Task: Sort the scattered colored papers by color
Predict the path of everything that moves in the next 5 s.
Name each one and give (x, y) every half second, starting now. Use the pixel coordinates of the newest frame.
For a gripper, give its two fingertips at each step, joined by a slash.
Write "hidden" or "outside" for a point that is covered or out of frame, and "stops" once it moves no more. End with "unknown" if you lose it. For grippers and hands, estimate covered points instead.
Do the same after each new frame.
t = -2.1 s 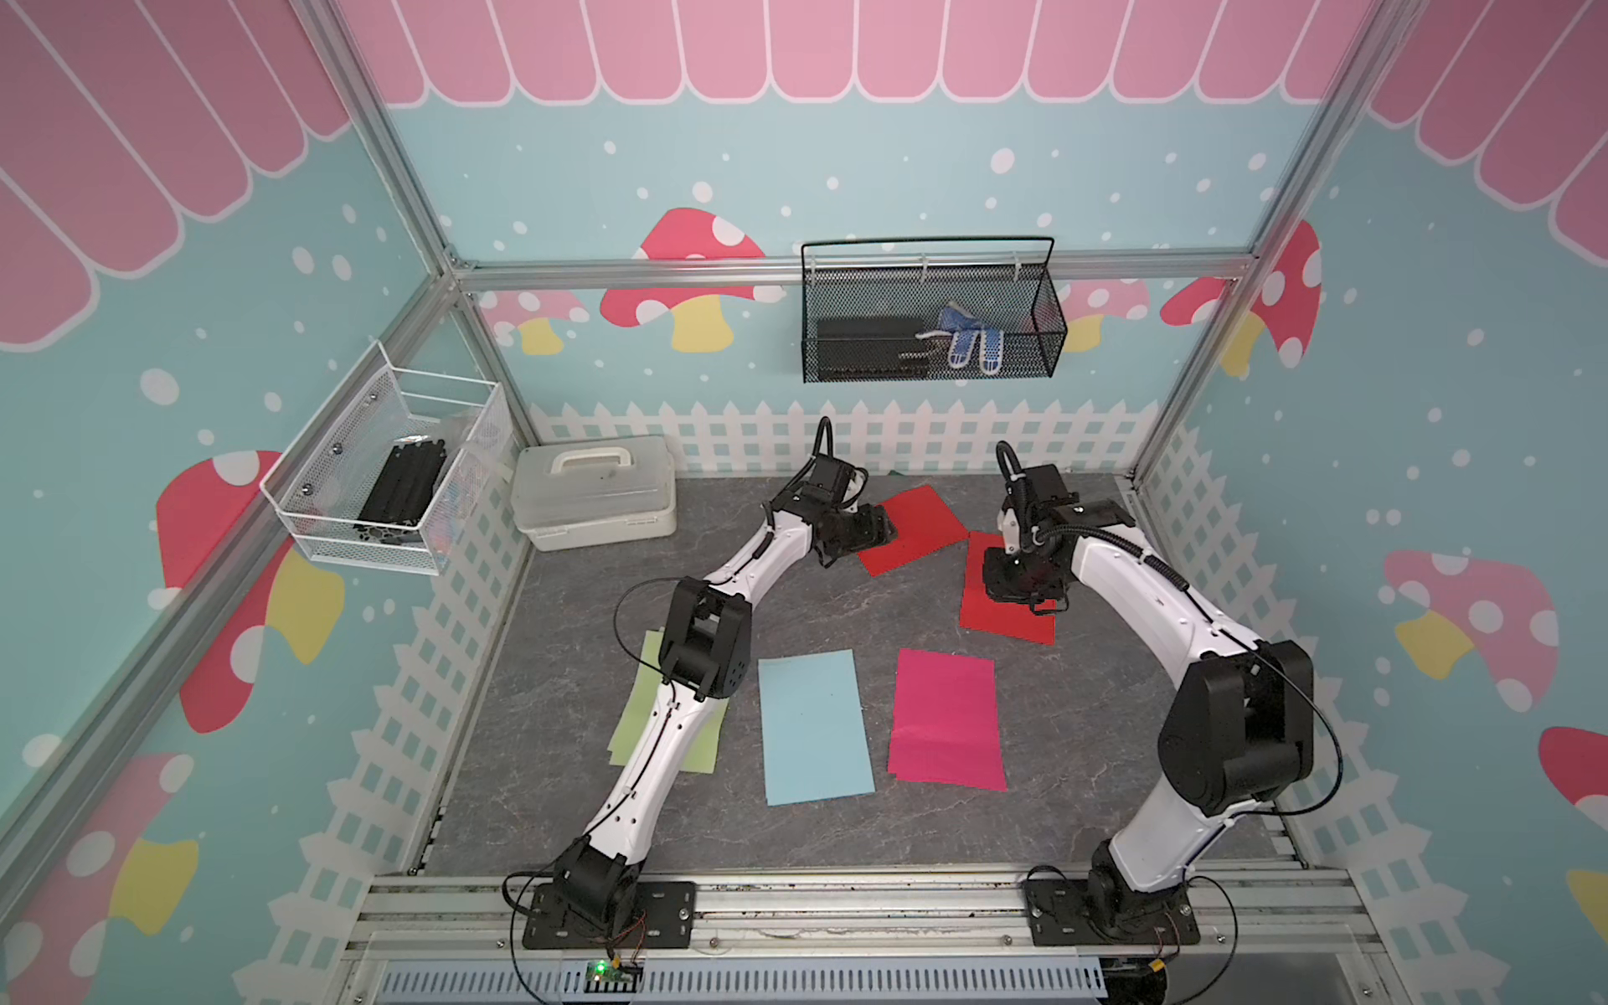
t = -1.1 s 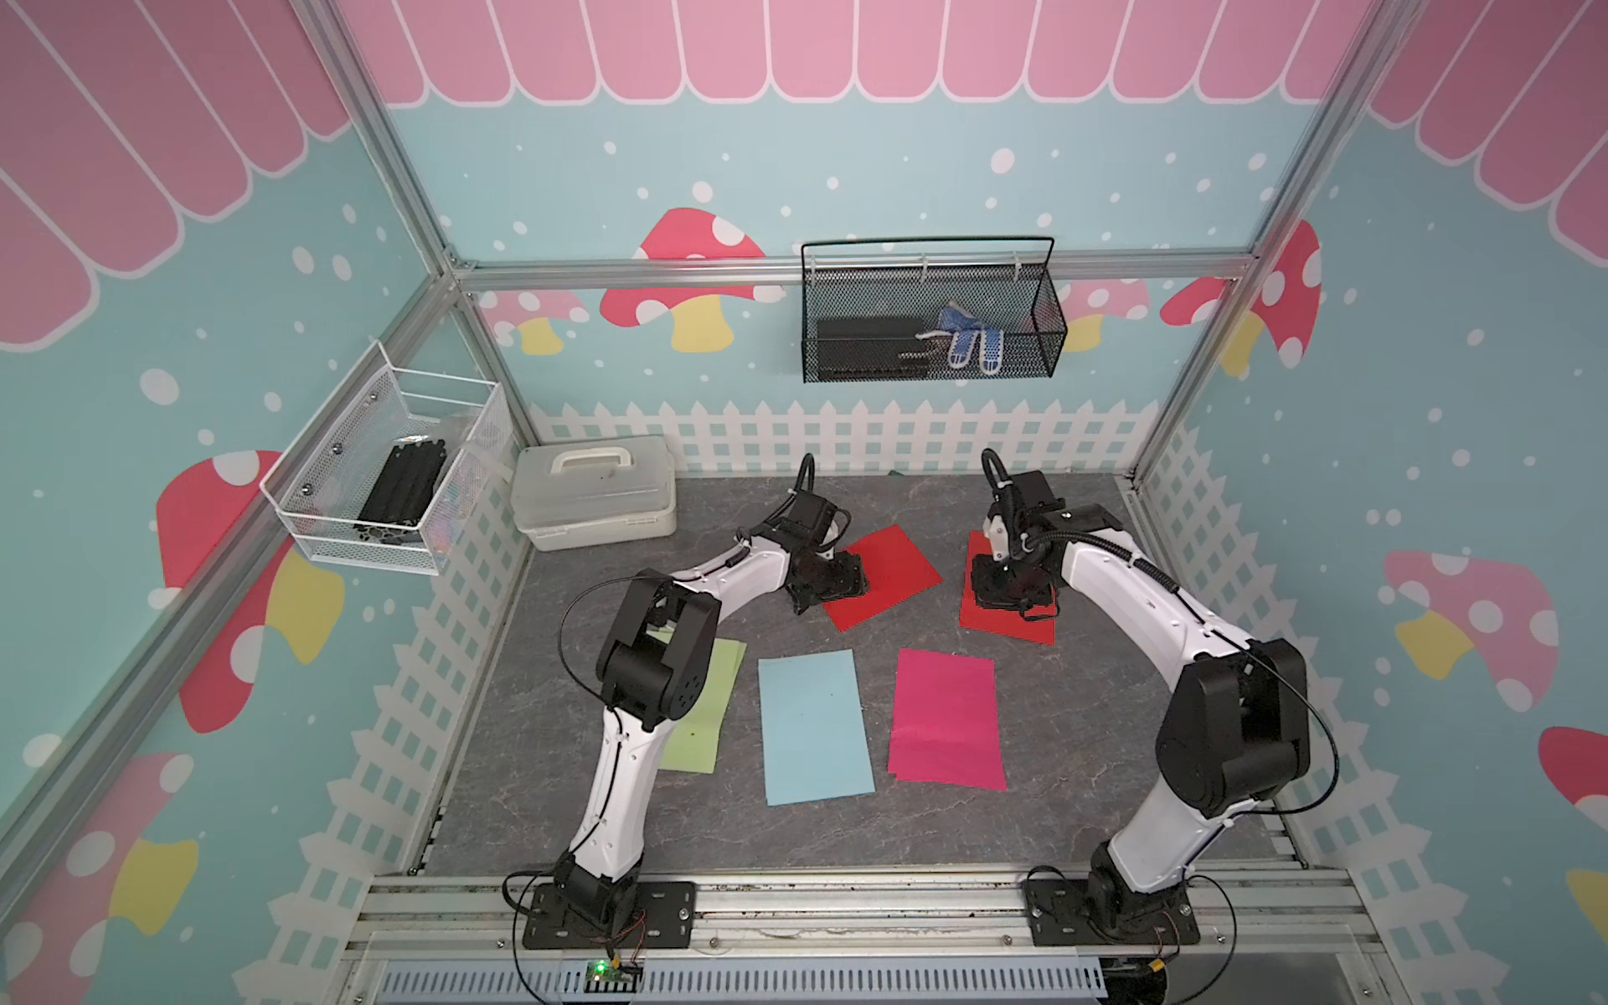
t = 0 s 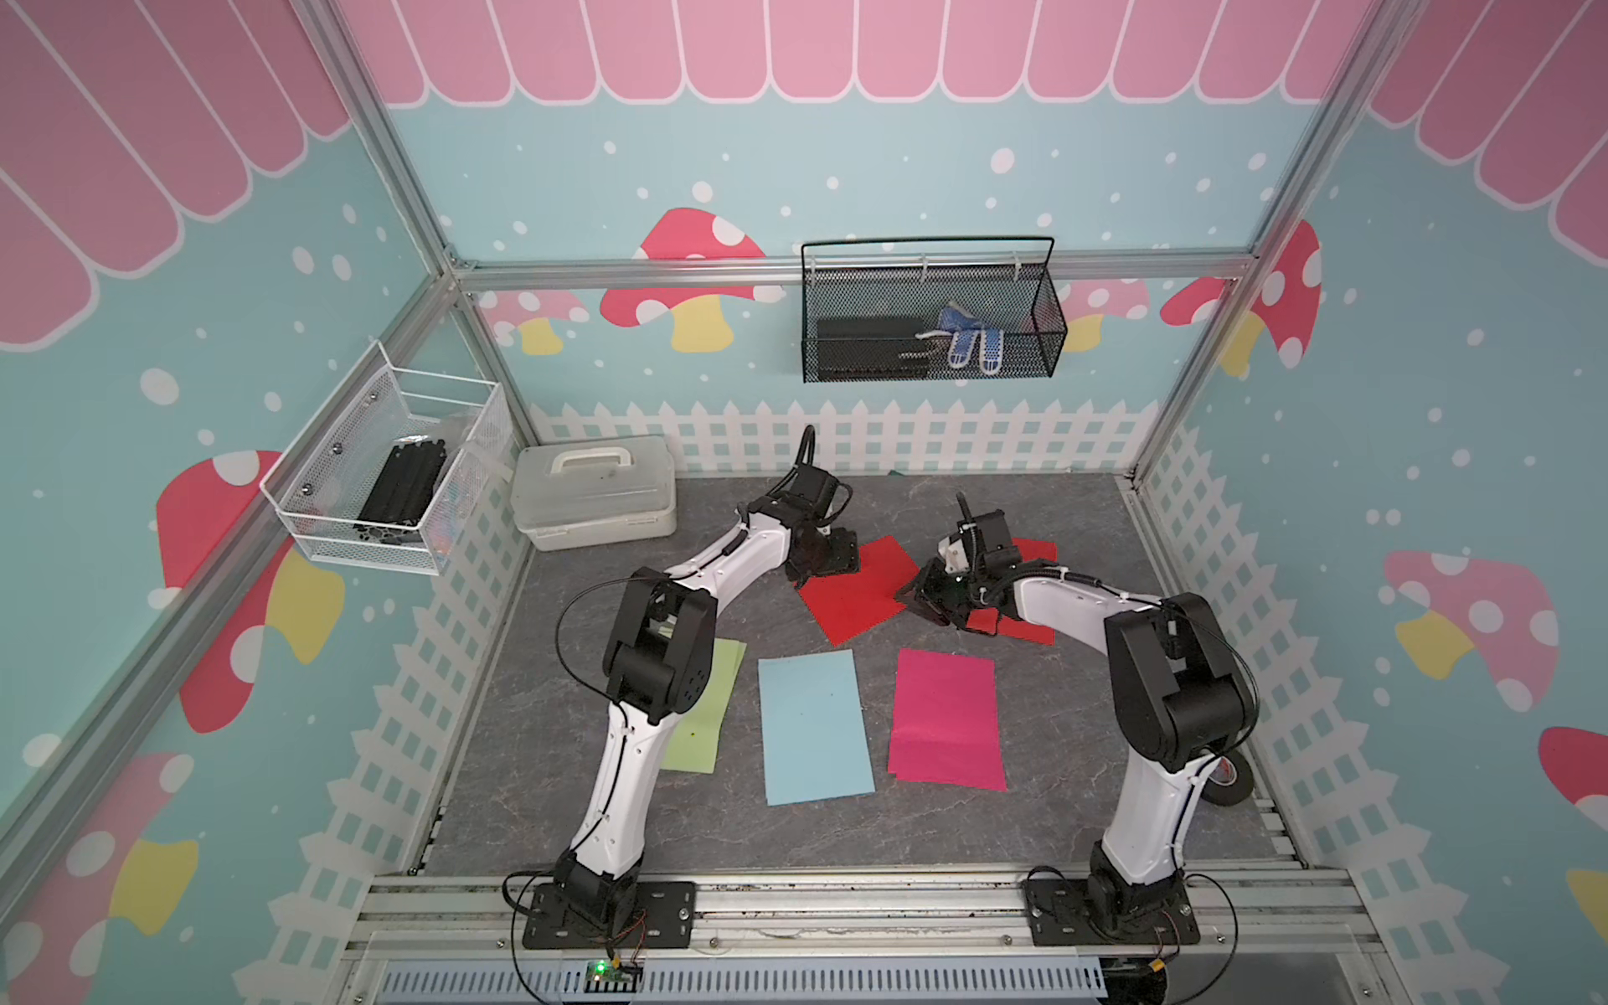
red paper sheet: (862, 590) (862, 590) (862, 590) (864, 587) (864, 585) (864, 584) (865, 582) (871, 578) (881, 582) (917, 571) (952, 568)
robot's left gripper: (817, 569)/(857, 563) (804, 585)/(843, 578) (804, 586)/(843, 580) (806, 587)/(845, 580) (807, 587)/(845, 580) (808, 588)/(847, 581) (810, 588)/(847, 581) (799, 570)/(838, 560) (784, 554)/(823, 542) stops
robot's right gripper: (896, 596)/(907, 605) (891, 598)/(903, 614) (894, 605)/(905, 621) (895, 594)/(904, 610) (891, 581)/(898, 598) (884, 583)/(889, 594) (881, 597)/(884, 600) (885, 581)/(886, 581) (904, 595)/(904, 595) (931, 576)/(931, 576) (965, 569)/(965, 569)

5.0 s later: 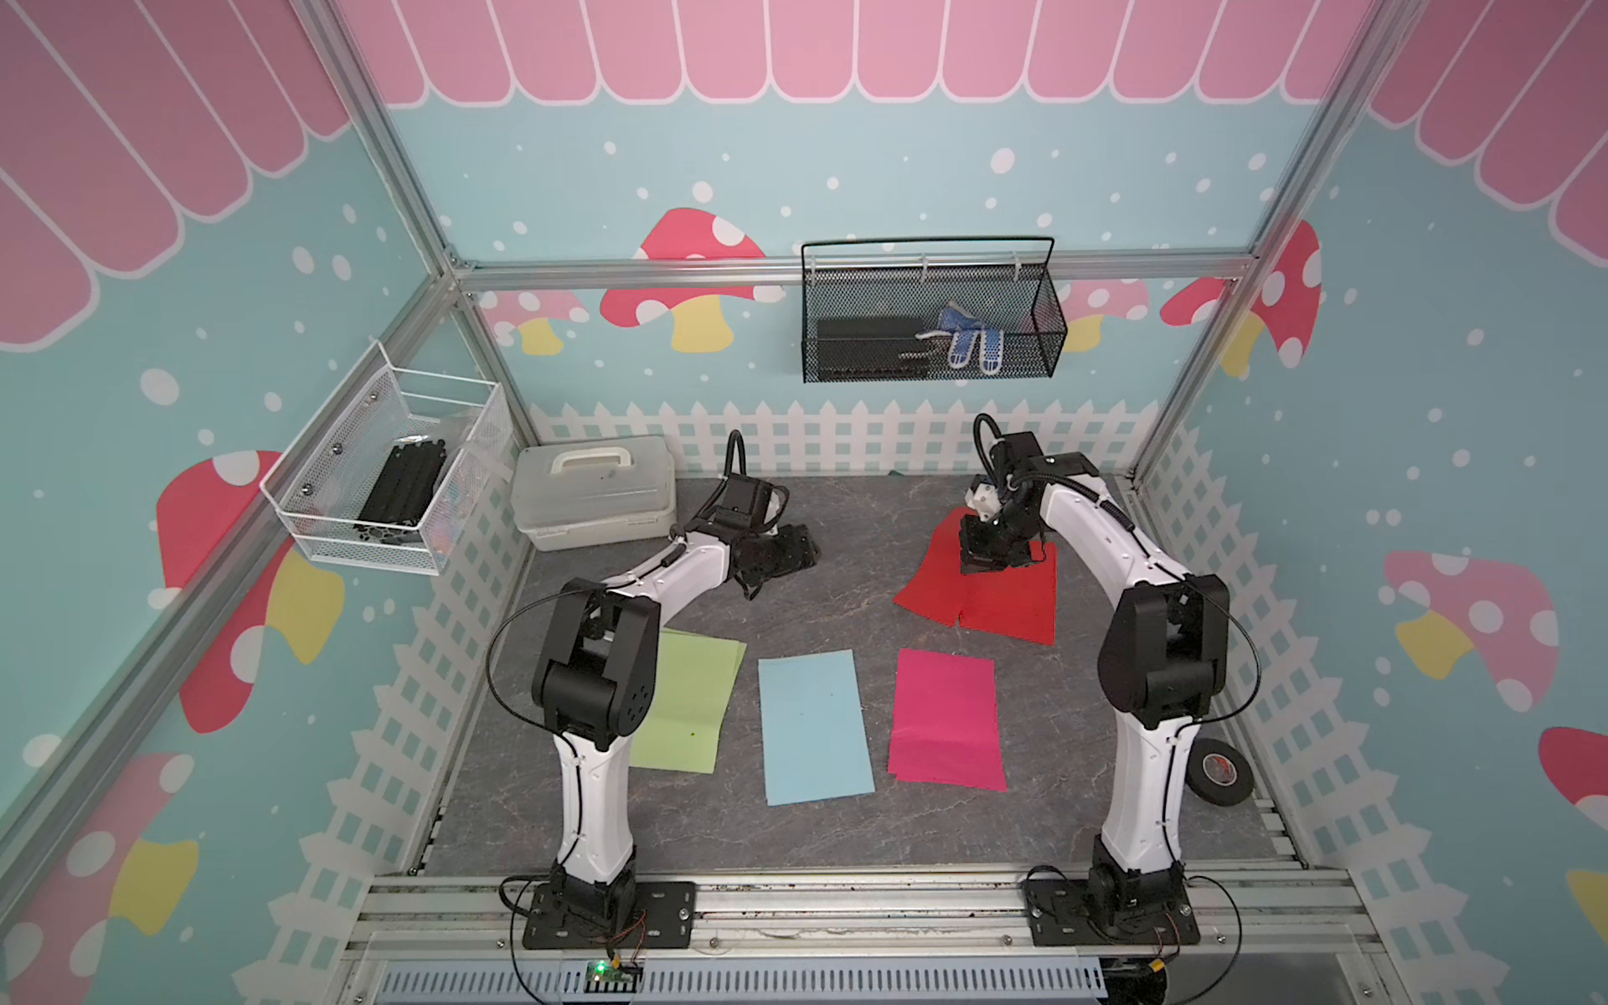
red paper sheet: (952, 568) (1005, 560) (1002, 558) (1002, 570) (1002, 580) (1000, 585) (1010, 580) (1005, 585) stops
robot's right gripper: (965, 569)/(965, 569) (1010, 558)/(1011, 558) (1007, 556)/(1007, 556) (1012, 574)/(1012, 574) (1021, 580)/(1021, 580) (1028, 590)/(1028, 591) (1040, 587)/(1042, 587) (1040, 597)/(1042, 597) (1036, 591)/(1041, 591) (1036, 594)/(1052, 593) (1047, 597)/(1058, 596)

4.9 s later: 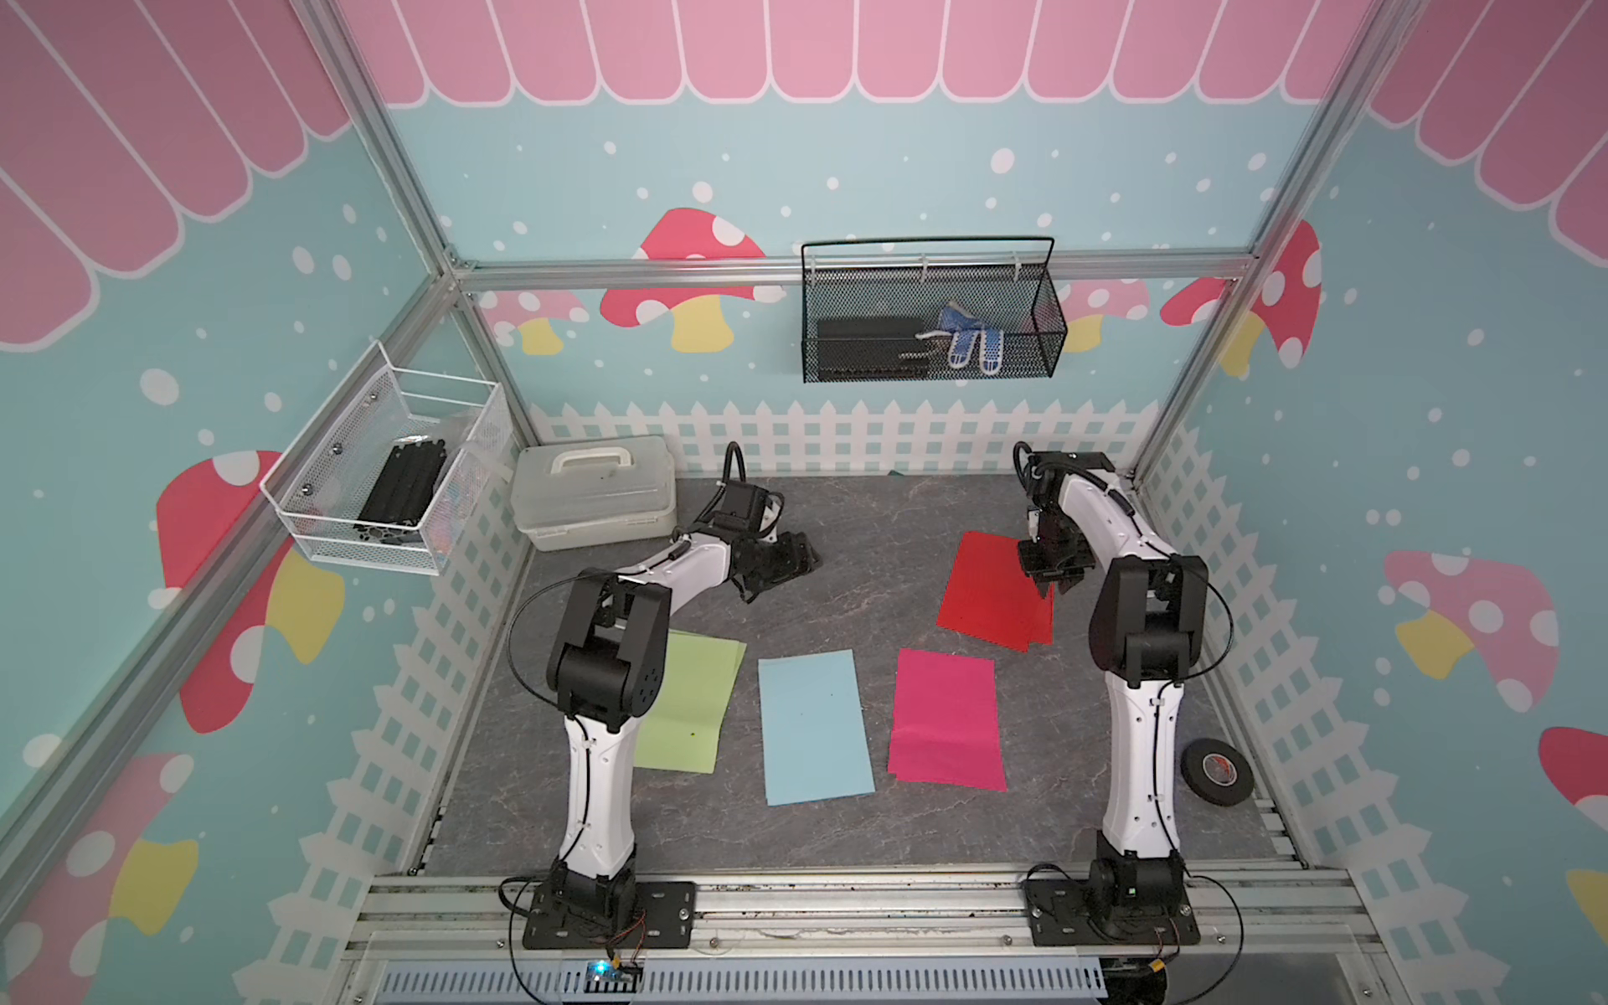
robot's left gripper: (788, 575)/(822, 561) (876, 574)/(908, 563) (913, 593)/(945, 583) (926, 598)/(957, 586) (939, 603)/(970, 592) (950, 609)/(981, 597) (954, 607)/(985, 596) (954, 607)/(986, 595) (929, 588)/(964, 577) (932, 566)/(966, 554) (934, 566)/(965, 552)
robot's right gripper: (1044, 594)/(1060, 592) (1052, 640)/(1060, 640) (1073, 632)/(1081, 634) (1062, 635)/(1068, 637) (1055, 632)/(1061, 634) (1048, 630)/(1053, 632) (1046, 630)/(1050, 631) (1045, 630)/(1050, 631) (1051, 620)/(1062, 623) (1065, 591)/(1072, 593) (1065, 588)/(1071, 590)

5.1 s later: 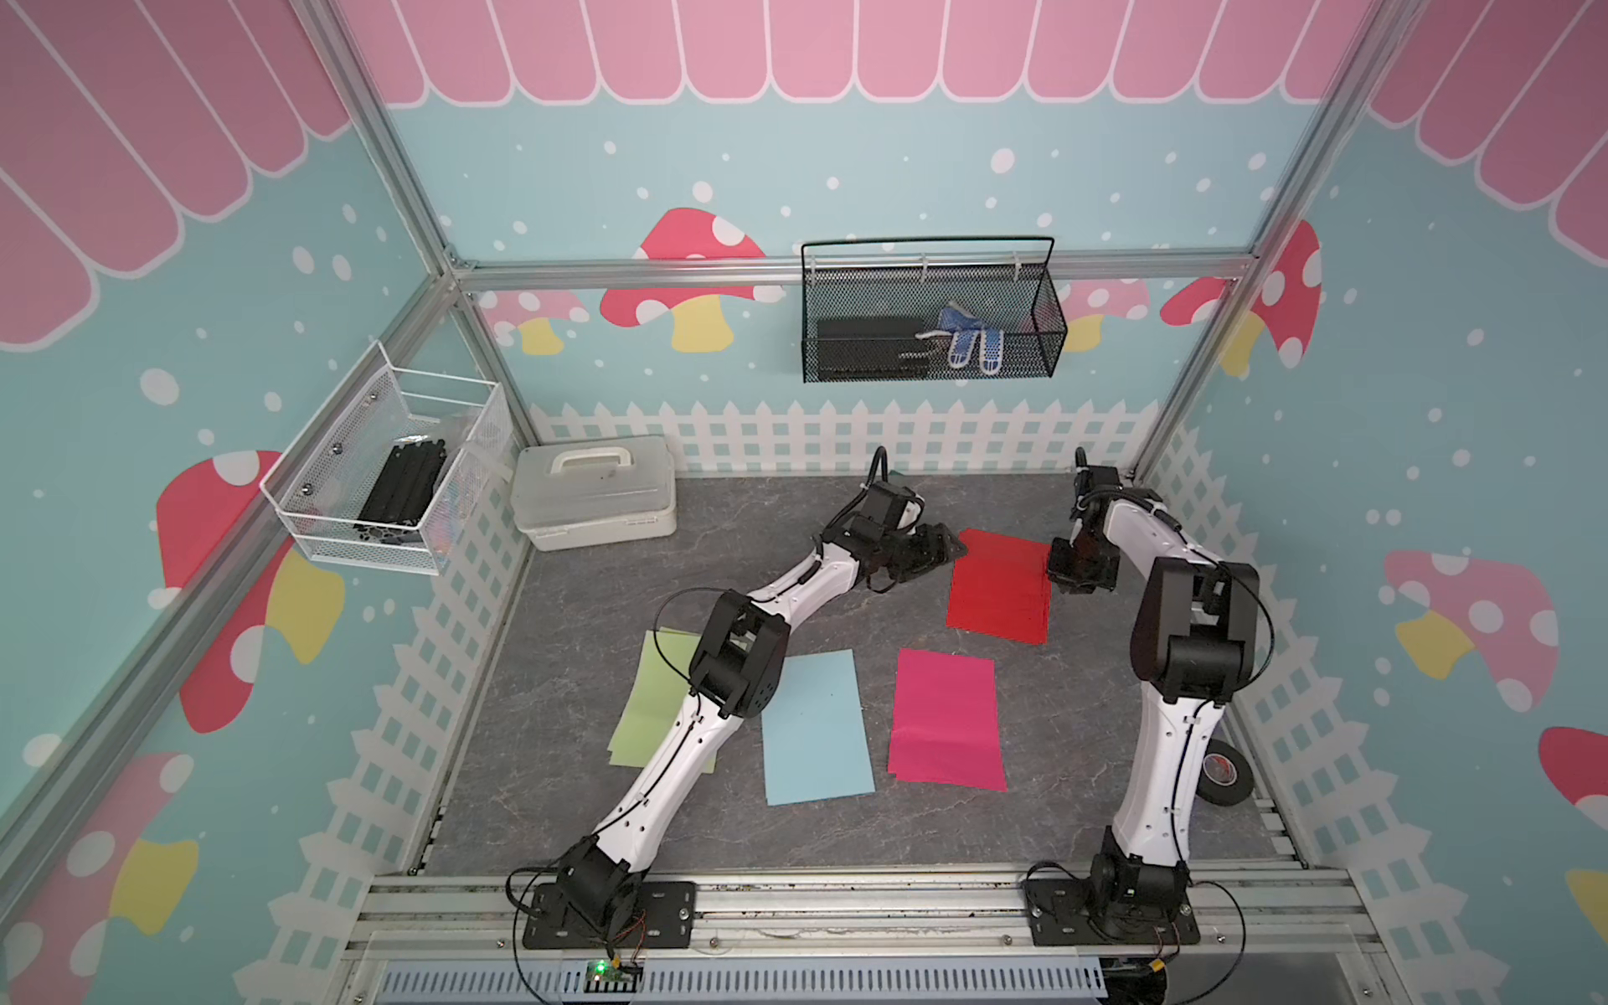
robot's left gripper: (935, 565)/(966, 551) (945, 565)/(973, 550) (958, 567)/(986, 551) (961, 568)/(988, 552) (935, 561)/(969, 547) (924, 540)/(960, 527) (837, 548)/(892, 543) (645, 583)/(713, 568) (592, 621)/(657, 600) (578, 645)/(641, 621) (562, 631)/(619, 604)
robot's right gripper: (1063, 589)/(1069, 591) (1056, 594)/(1062, 596) (1051, 592)/(1056, 594) (1049, 592)/(1054, 593) (1050, 592)/(1058, 595) (1063, 583)/(1073, 586) (1068, 570)/(1110, 582) (1048, 605)/(1108, 618) stops

